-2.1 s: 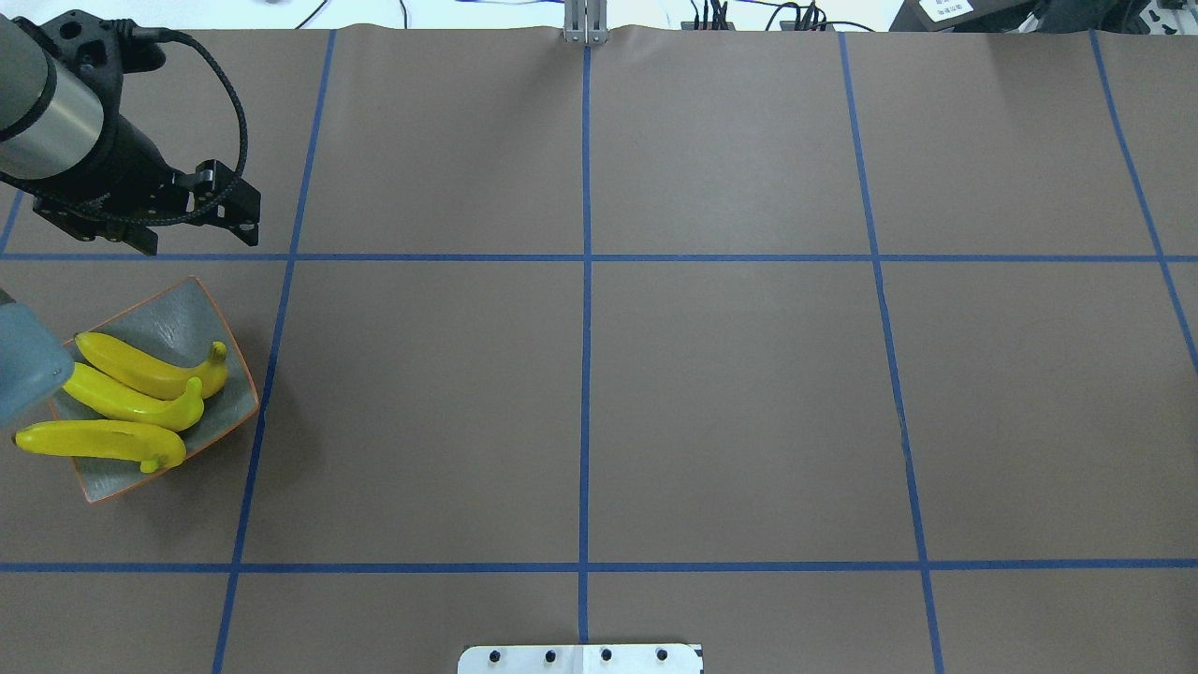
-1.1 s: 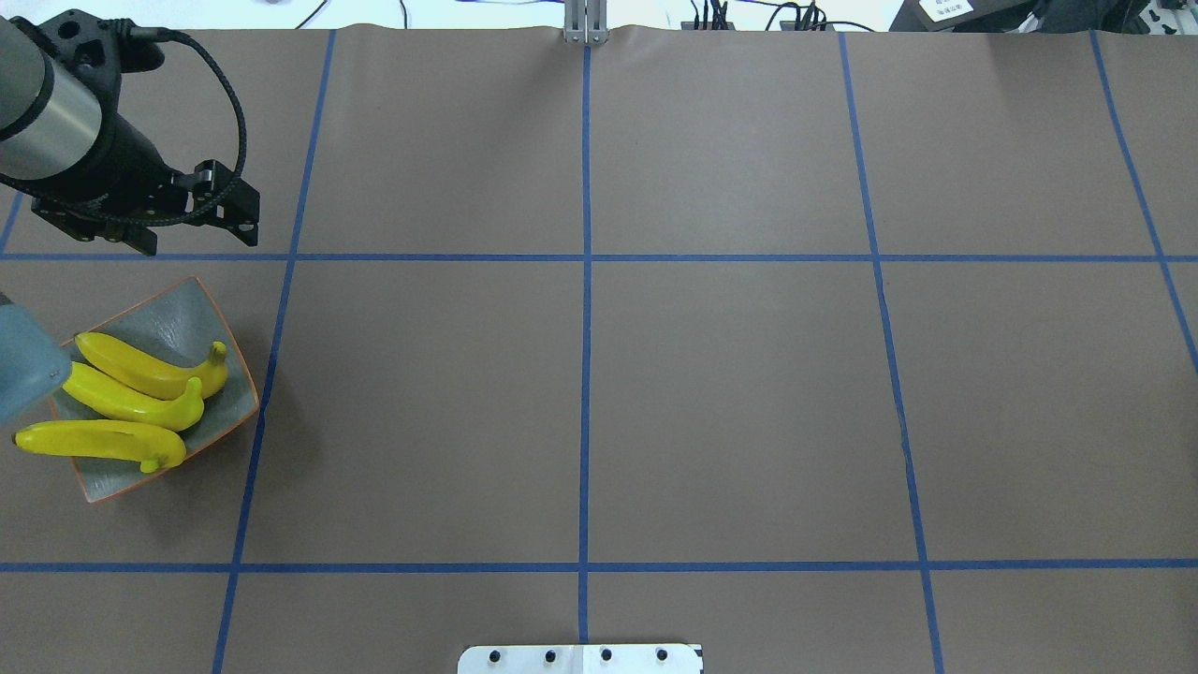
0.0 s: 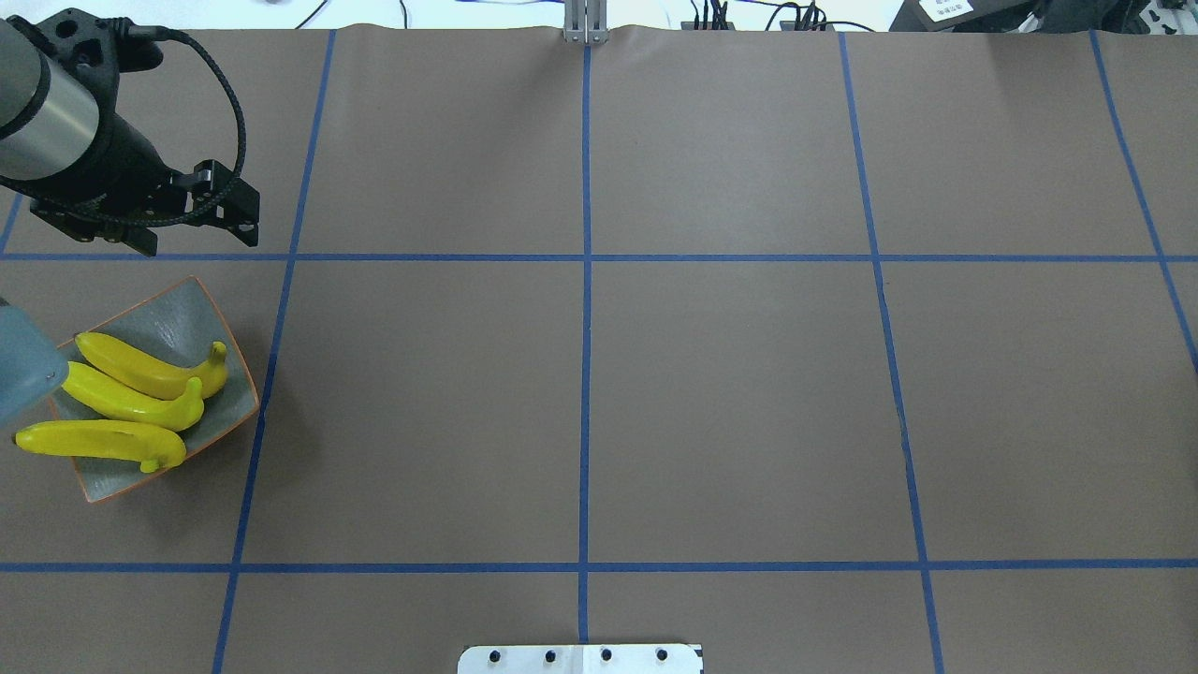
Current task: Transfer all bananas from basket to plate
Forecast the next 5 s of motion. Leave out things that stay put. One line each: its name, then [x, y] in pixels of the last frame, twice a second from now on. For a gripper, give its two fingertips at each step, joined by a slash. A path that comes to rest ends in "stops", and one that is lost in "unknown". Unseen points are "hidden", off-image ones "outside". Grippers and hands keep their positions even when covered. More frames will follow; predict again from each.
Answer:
yellow banana: hidden hidden hidden hidden [1158, 202] [1044, 191] [785, 215] [704, 241] [659, 267] [615, 292] [592, 285]
robot's left gripper: [159, 247]/[252, 239] [159, 246]/[252, 238] [160, 247]/[253, 239] [166, 240]/[256, 237] [187, 224]/[272, 219] [270, 225]/[344, 199] [359, 232]/[427, 194] [419, 232]/[483, 187] [438, 229]/[498, 180] [481, 240]/[539, 183] [518, 269]/[577, 205]
robot's right gripper: outside outside outside outside [1154, 228]/[1183, 222] [918, 202]/[948, 205] [737, 227]/[770, 234] [669, 258]/[701, 265] [629, 288]/[660, 295] [599, 308]/[630, 314] [574, 302]/[606, 308]

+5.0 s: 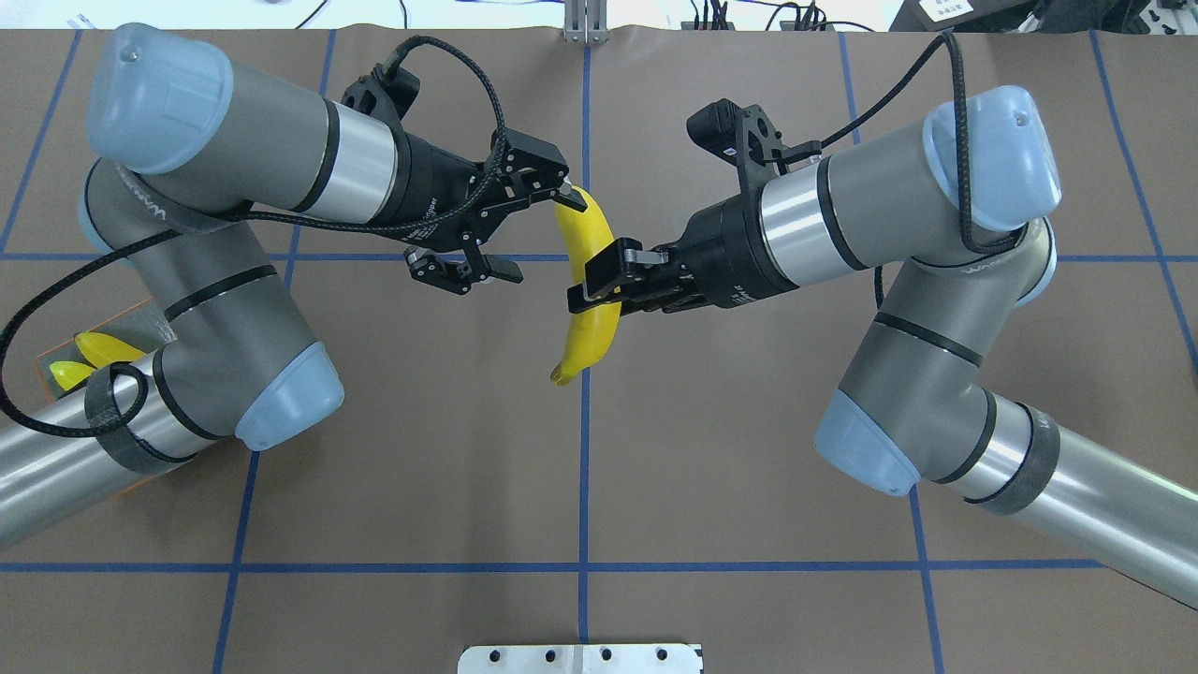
yellow banana: [590, 285] [576, 293] [570, 296] [566, 299] [518, 300] [467, 301] [403, 305] [254, 346] [185, 374] [165, 380] [162, 378]
robot's left gripper: [520, 269]/[578, 205] [537, 277]/[595, 210] [546, 285]/[605, 218] [554, 286]/[610, 222] [574, 274]/[603, 241] [566, 272]/[594, 240] [416, 283]/[440, 252] [253, 313]/[276, 282] [157, 363]/[179, 331] [133, 367]/[152, 336] [131, 366]/[147, 336]
robot's right gripper: [572, 302]/[604, 308] [557, 307]/[588, 312] [551, 306]/[583, 311] [546, 307]/[578, 311] [545, 308]/[584, 313] [577, 309]/[634, 316] [656, 296]/[706, 305] [708, 285]/[757, 297] [718, 282]/[767, 295] stops

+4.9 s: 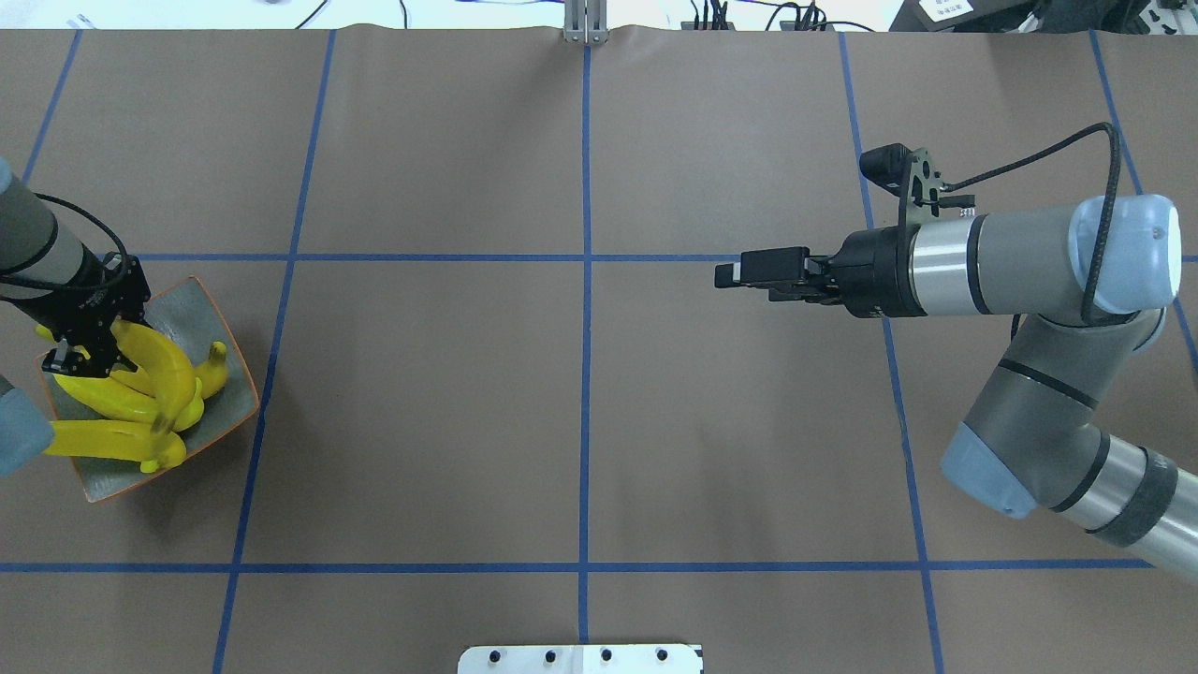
yellow banana: [161, 378] [164, 376] [156, 376] [147, 376] [138, 375] stops
robot's left gripper: [130, 367]/[147, 336] [136, 364]/[152, 334] [116, 381]/[151, 319] [121, 376]/[159, 310] [102, 329]/[152, 265] [19, 259]/[94, 211] outside/[26, 184] outside outside outside outside
robot's right gripper: [720, 279]/[769, 292] [745, 274]/[794, 289] [752, 268]/[800, 283] [761, 259]/[809, 275] [862, 228]/[910, 250] [1028, 192]/[1076, 209] [1158, 176]/outside outside outside outside outside

